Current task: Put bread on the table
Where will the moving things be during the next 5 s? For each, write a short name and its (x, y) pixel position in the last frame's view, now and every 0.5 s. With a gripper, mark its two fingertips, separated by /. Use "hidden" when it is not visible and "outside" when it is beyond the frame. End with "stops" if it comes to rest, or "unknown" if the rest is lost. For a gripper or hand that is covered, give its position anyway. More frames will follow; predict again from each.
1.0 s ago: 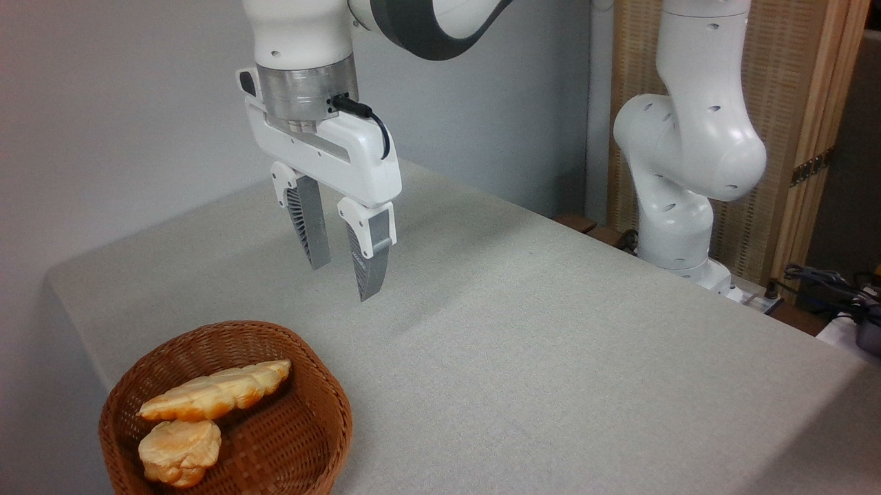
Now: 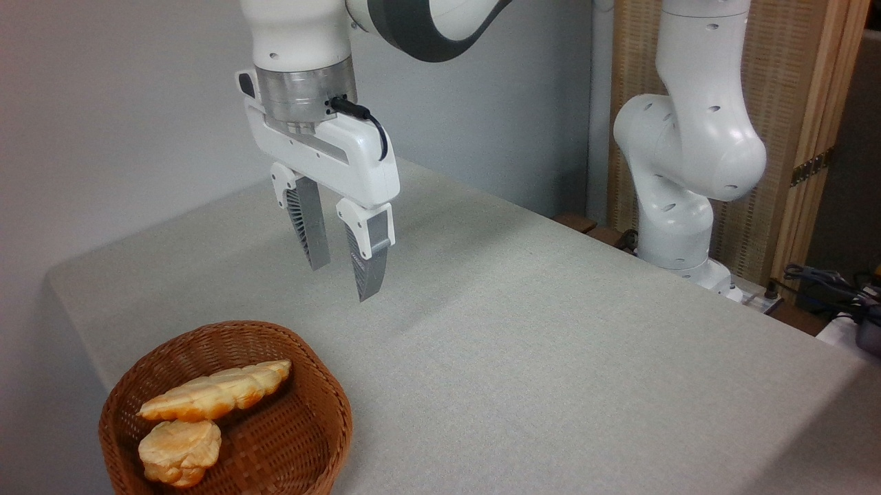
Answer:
long braided bread: (216, 391) (216, 391) (216, 391) (216, 391) (216, 391) (216, 391) (215, 391) (214, 392) (211, 383) (232, 343) (304, 299)
robot gripper: (321, 265)/(369, 297) (321, 265)/(369, 297) (321, 265)/(369, 297) (260, 298)/(304, 333) (219, 335)/(257, 374) (211, 361)/(244, 402) (213, 374)/(243, 414) (214, 381)/(241, 419) (213, 376)/(233, 402) (233, 335)/(255, 357) (302, 291)/(326, 309)

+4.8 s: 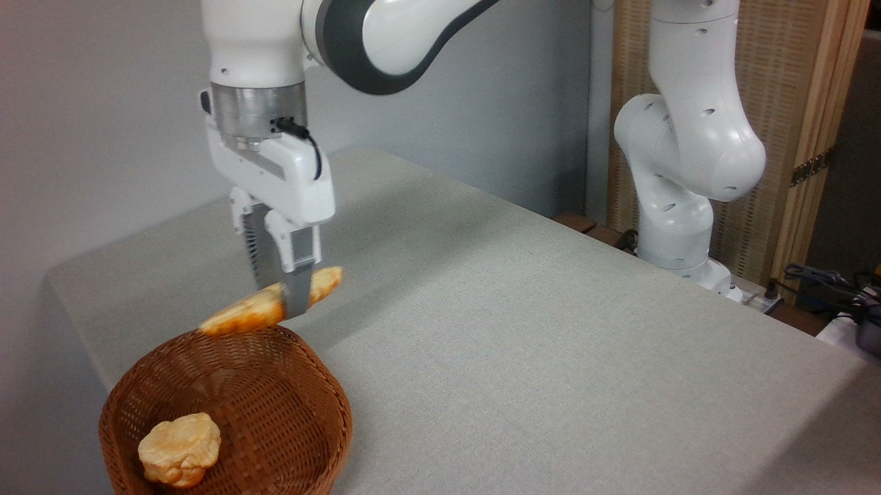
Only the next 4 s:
long braided bread: (271, 304) (354, 292) (362, 295) (370, 307) (376, 321) stops
robot gripper: (270, 296)/(295, 315) (350, 283)/(373, 300) (356, 284)/(382, 304) (354, 282)/(386, 307) (340, 278)/(380, 307) (330, 277)/(372, 307) stops

